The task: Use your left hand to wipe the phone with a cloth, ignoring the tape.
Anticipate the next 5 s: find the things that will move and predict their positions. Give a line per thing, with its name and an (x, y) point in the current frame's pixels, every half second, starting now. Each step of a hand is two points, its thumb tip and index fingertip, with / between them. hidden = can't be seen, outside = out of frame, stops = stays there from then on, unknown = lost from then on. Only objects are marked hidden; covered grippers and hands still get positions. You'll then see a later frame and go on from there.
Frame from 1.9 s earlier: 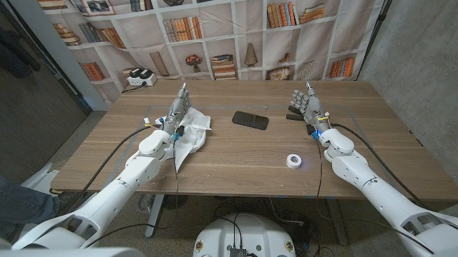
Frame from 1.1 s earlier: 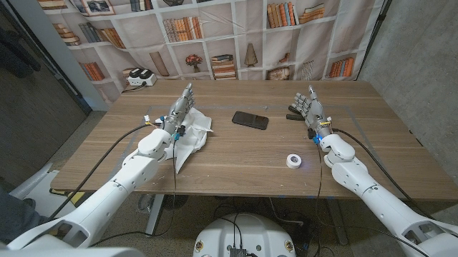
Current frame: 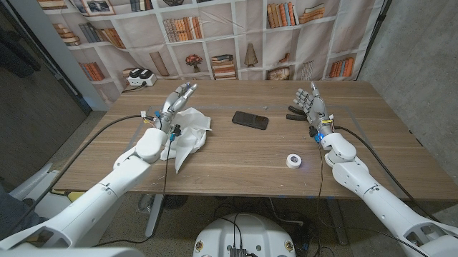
left five-fingered robot hand: (196, 85)/(189, 84) (198, 90)/(185, 82) (196, 94)/(181, 84) (194, 99)/(177, 86) (196, 106)/(179, 90) (197, 113)/(181, 95) (198, 118)/(182, 98) (198, 124)/(182, 101) (195, 129)/(182, 105) (195, 133)/(184, 110) (196, 137)/(187, 115)
right five-fingered robot hand: (313, 82)/(299, 89) (312, 82)/(299, 89) (311, 83)/(298, 90) (309, 84)/(296, 91) (307, 84)/(295, 92) (305, 85)/(294, 93) (304, 85)/(292, 93) (302, 85)/(291, 93) (301, 85)/(290, 93) stops

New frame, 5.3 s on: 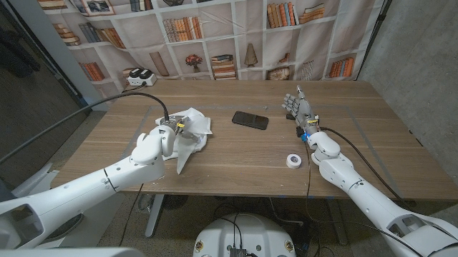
white cloth: (186, 136) (188, 135) (189, 134) (190, 135) (192, 136) (193, 137) (194, 135) (197, 127) (203, 118) (209, 107) (220, 100)
left five-fingered robot hand: (197, 140)/(188, 118) (201, 140)/(193, 121) (203, 137)/(196, 121) (203, 136)/(197, 122) (202, 135)/(198, 124) (201, 134)/(199, 125) (201, 130)/(200, 122) (203, 120)/(203, 113) (208, 111)/(208, 103) (212, 100)/(213, 93) (222, 93)/(223, 86)
right five-fingered robot hand: (298, 86)/(287, 94) (297, 87)/(286, 95) (296, 87)/(285, 95) (297, 87)/(286, 95) (298, 87)/(286, 95) (300, 87)/(287, 96) (301, 87)/(289, 95) (303, 86)/(291, 95) (305, 87)/(292, 95) stops

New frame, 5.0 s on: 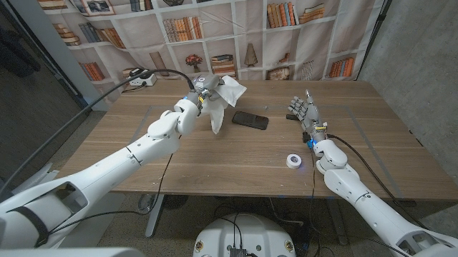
white cloth: (220, 99) (229, 98) (237, 96) (246, 102) (251, 111) (255, 119) (256, 122) (253, 123) (245, 122) (240, 121) (247, 121)
left five-fingered robot hand: (223, 93)/(224, 86) (231, 91)/(234, 84) (239, 89)/(243, 83) (248, 96)/(252, 89) (254, 106)/(259, 99) (260, 116)/(265, 109) (260, 119)/(265, 112) (256, 119)/(260, 112) (245, 119)/(249, 111) (242, 116)/(245, 109) (251, 115)/(255, 108)
right five-fingered robot hand: (307, 90)/(295, 97) (309, 90)/(297, 97) (311, 90)/(299, 97) (314, 91)/(301, 98) (315, 92)/(302, 99) (316, 93)/(303, 100) (315, 94)/(302, 101) (313, 95)/(301, 103) (311, 96)/(299, 104) stops

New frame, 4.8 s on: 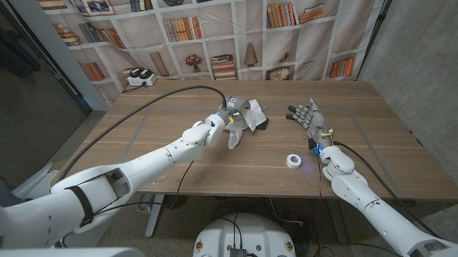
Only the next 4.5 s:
white cloth: (243, 121) (254, 122) (250, 122) (247, 122) (243, 121) (248, 122) (260, 125) (252, 124) (244, 124) (238, 124)
left five-fingered robot hand: (245, 115)/(250, 108) (258, 116)/(263, 109) (254, 116)/(258, 110) (249, 117)/(253, 110) (244, 118)/(248, 111) (250, 118)/(254, 111) (263, 120)/(268, 114) (254, 120)/(259, 113) (246, 120)/(250, 113) (240, 120)/(243, 113)

